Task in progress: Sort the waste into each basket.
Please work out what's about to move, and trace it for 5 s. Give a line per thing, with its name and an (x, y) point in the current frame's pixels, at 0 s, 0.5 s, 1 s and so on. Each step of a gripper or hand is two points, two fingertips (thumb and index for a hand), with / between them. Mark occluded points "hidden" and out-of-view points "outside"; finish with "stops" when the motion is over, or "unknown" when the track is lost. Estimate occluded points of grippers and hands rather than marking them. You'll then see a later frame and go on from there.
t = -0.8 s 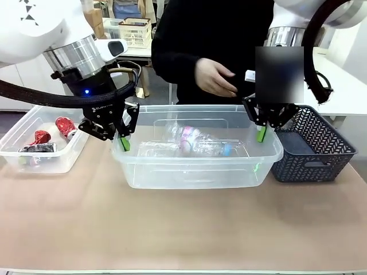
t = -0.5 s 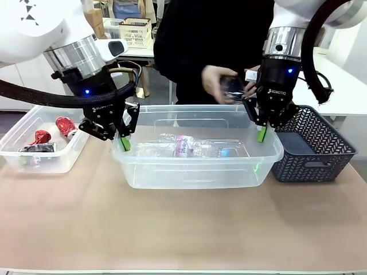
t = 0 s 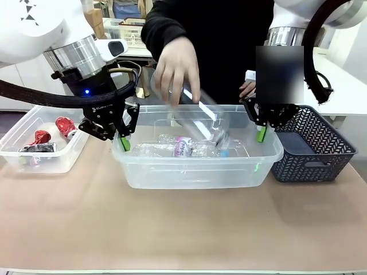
clear plastic bin: (197, 147) (197, 147) (197, 147) (197, 146) (188, 106) stops
plastic bottle with pink label and blue cap: (192, 148) (194, 142) (194, 141) (194, 140) (189, 102) stops
large clear plastic bottle: (192, 112) (194, 139) (194, 139) (194, 138) (189, 100) (190, 102) (190, 102) (191, 101) (190, 101) stops
crumpled clear plastic bottle: (171, 152) (167, 156) (167, 156) (167, 155) (166, 113) stops
hand on the left: (197, 102)/(174, 107) (190, 84)/(185, 94) (151, 91)/(150, 96) (134, 77)/(155, 105) (139, 74)/(152, 99) (144, 75)/(155, 101) (145, 75)/(155, 101) (144, 75)/(155, 101) (142, 74)/(155, 101) (140, 73)/(155, 101) (140, 72)/(155, 100)
hand on the right: (240, 88)/(240, 96) (237, 87)/(237, 95) (205, 84)/(205, 88) (231, 84)/(216, 115) (229, 76)/(218, 100) (227, 77)/(217, 101) stops
robot's left gripper: (129, 148)/(127, 149) (129, 148)/(127, 149) (129, 148)/(127, 149) (130, 146)/(129, 147) (133, 108)/(132, 108) (136, 108)/(135, 108) (136, 108)/(135, 108) (146, 104)/(125, 109) (148, 102)/(120, 109) (146, 98)/(118, 105) (147, 97)/(118, 105)
robot's right gripper: (262, 142)/(261, 142) (262, 142)/(261, 142) (262, 142)/(261, 142) (260, 141)/(259, 141) (242, 107)/(241, 107) (239, 105)/(238, 105) (240, 105)/(239, 105) (245, 105)/(233, 103) (238, 95)/(224, 92) (255, 99)/(228, 94) (256, 98)/(229, 93)

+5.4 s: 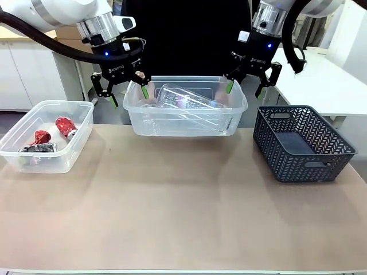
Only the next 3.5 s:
clear plastic bin: (185, 107) (185, 107) (180, 105) (162, 102) (132, 121) (114, 140) stops
plastic bottle with pink label and blue cap: (185, 101) (185, 103) (183, 101) (170, 100) (146, 123) (132, 144) stops
large clear plastic bottle: (187, 103) (187, 105) (183, 103) (161, 99) (129, 117) (114, 137) stops
crumpled clear plastic bottle: (165, 113) (165, 115) (161, 111) (149, 108) (121, 128) (103, 146) stops
hand on the left: (139, 73)/(154, 101) (138, 76)/(156, 103) (132, 73)/(148, 100) (130, 72)/(132, 90) (130, 89)/(128, 100) (127, 104)/(131, 116) outside outside
hand on the right: (224, 77)/(215, 101) (225, 76)/(214, 102) (224, 74)/(213, 101) (206, 80)/(198, 109) (188, 98)/(183, 117) (192, 111)/(190, 118) (206, 120)/(208, 126) (218, 126)/(222, 132)
robot's left gripper: (147, 98)/(119, 106) (147, 97)/(118, 105) (121, 92)/(87, 104) (103, 121)/(68, 128) (83, 79)/(63, 107) outside/(17, 82) (12, 42)/(27, 93) (9, 41)/(25, 93)
robot's right gripper: (256, 98)/(229, 93) (256, 98)/(229, 92) (287, 93)/(254, 75) (308, 123)/(272, 109) (305, 88)/(288, 47) (361, 59)/outside (347, 60)/(363, 3) (349, 60)/(366, 4)

